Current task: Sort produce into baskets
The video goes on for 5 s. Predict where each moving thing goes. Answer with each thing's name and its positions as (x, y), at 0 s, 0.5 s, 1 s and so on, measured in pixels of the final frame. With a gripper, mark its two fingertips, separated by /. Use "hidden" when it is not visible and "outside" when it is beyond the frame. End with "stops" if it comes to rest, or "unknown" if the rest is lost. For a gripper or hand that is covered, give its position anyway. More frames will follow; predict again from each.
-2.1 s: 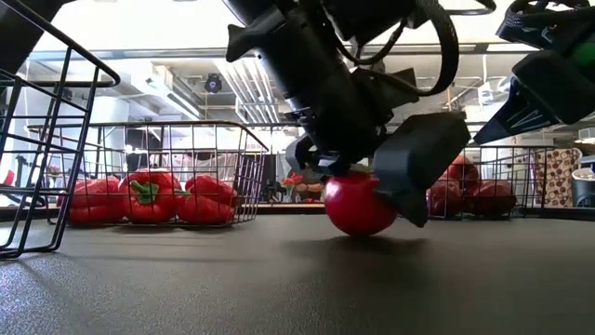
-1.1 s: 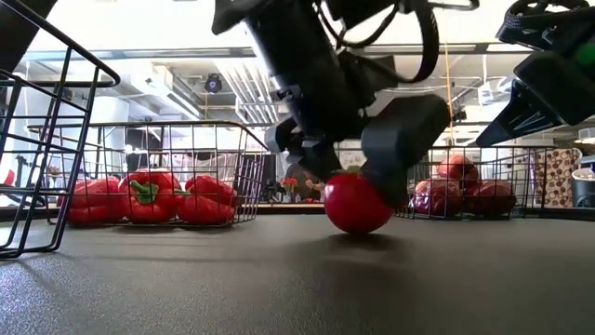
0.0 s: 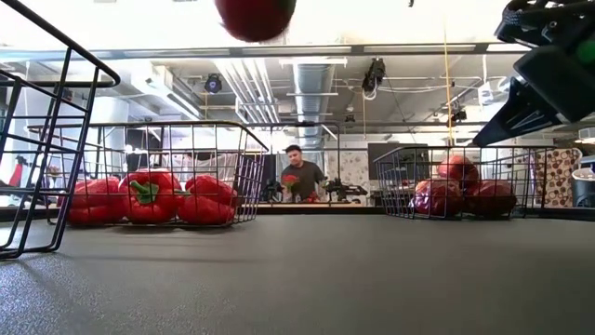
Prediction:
red tomato: (255, 5) (100, 0) hidden hidden hidden hidden hidden hidden hidden hidden hidden
left gripper: outside outside outside outside outside outside outside (324, 31)/(329, 27) (318, 27)/(323, 23) (309, 22)/(313, 15) (303, 21)/(307, 14)

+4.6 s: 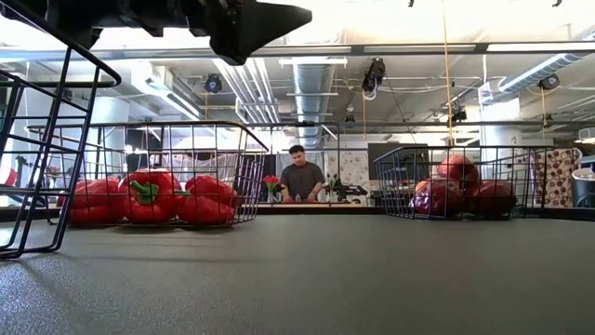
red tomato: hidden hidden hidden hidden hidden (421, 154) (420, 197) (412, 198) (336, 200) (286, 200) (246, 199)
left gripper: (307, 20)/(311, 14) (302, 21)/(306, 13) (296, 19)/(300, 10) (309, 47)/(318, 31) (323, 74)/(336, 52) (331, 92)/(346, 66) (335, 88)/(353, 57) (369, 50)/(379, 38) (396, 89)/(444, 83) (368, 122)/(416, 117) (327, 148)/(362, 145)
right gripper: outside outside outside outside outside (420, 187)/(426, 163) (410, 196)/(421, 179) (445, 79)/(454, 79) outside outside outside

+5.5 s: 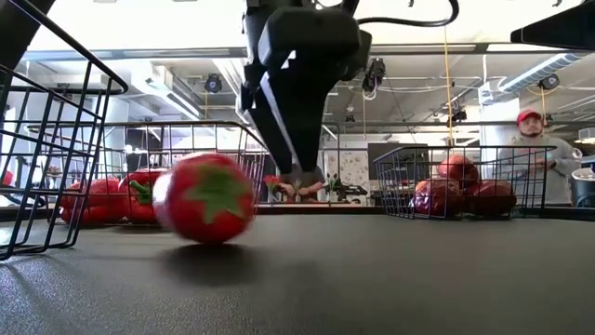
red tomato: (205, 198) (166, 198) (127, 197) (130, 197) (183, 120) hidden hidden hidden hidden hidden hidden
left gripper: (286, 174)/(309, 172) (246, 156)/(254, 157) (205, 138)/(200, 142) (149, 190)/(115, 217) (189, 120)/(168, 133) outside outside outside outside outside (219, 100)/(236, 109)
right gripper: (510, 34)/(512, 41) (510, 41)/(513, 47) (510, 47)/(514, 54) (510, 48)/(514, 55) (510, 48)/(514, 56) (506, 50)/(510, 58) (501, 52)/(504, 61) (498, 53)/(501, 64) (498, 54)/(501, 65) (497, 55)/(500, 66) (500, 72)/(504, 84)

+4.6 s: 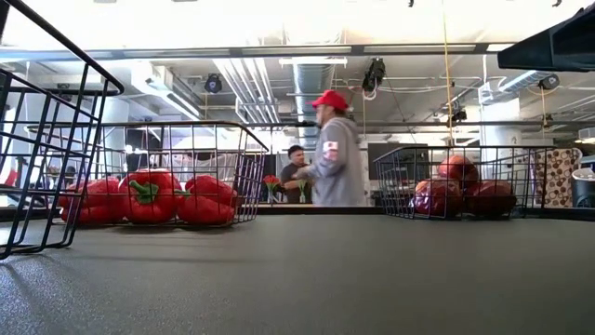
left gripper: outside (219, 100)/(236, 109) (186, 132)/(206, 138) (174, 153)/(194, 158) (175, 164)/(198, 167) (189, 175)/(214, 178) (194, 170)/(221, 175) (192, 166)/(213, 169) (188, 176)/(200, 178) stops
right gripper: (497, 55)/(500, 66) (502, 79)/(505, 91) (498, 88)/(501, 104) (448, 127)/(452, 134) (429, 142)/(433, 148) (425, 146)/(429, 151) (422, 145)/(425, 151) (417, 146)/(421, 152) (407, 149)/(411, 153) (387, 126)/(391, 132) (386, 126)/(390, 132)

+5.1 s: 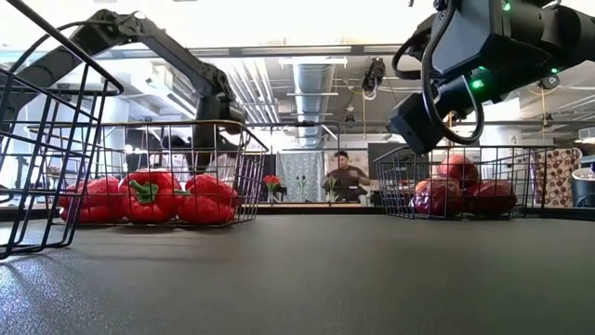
left gripper: (192, 176)/(200, 177) (178, 177)/(189, 179) (165, 178)/(179, 181) (171, 181)/(180, 183) (171, 182)/(182, 184) (151, 179)/(161, 181) (137, 178)/(147, 181) (140, 180)/(151, 183) (143, 181)/(153, 184) (137, 176)/(147, 179) (128, 173)/(138, 175)
right gripper: (386, 127)/(390, 132) (387, 131)/(392, 136) (389, 135)/(394, 141) (389, 140)/(393, 145) (390, 144)/(394, 149) (391, 148)/(396, 153) (392, 155)/(397, 160) stops

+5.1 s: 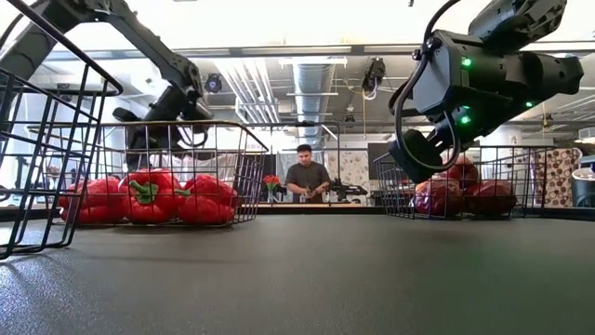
left gripper: (126, 173)/(136, 175) (122, 172)/(132, 175) (123, 173)/(133, 175) (124, 173)/(134, 176) (128, 173)/(138, 175) (144, 171)/(153, 173) (158, 169)/(166, 170) (164, 170)/(172, 172) (143, 171)/(158, 173) (136, 174)/(162, 178) (136, 177)/(165, 181)
right gripper: (391, 159)/(396, 164) (391, 159)/(396, 164) (391, 159)/(396, 164) (391, 159)/(396, 164) (392, 160)/(397, 165) (393, 163)/(399, 168) (394, 164)/(399, 169) (395, 167)/(401, 172) stops

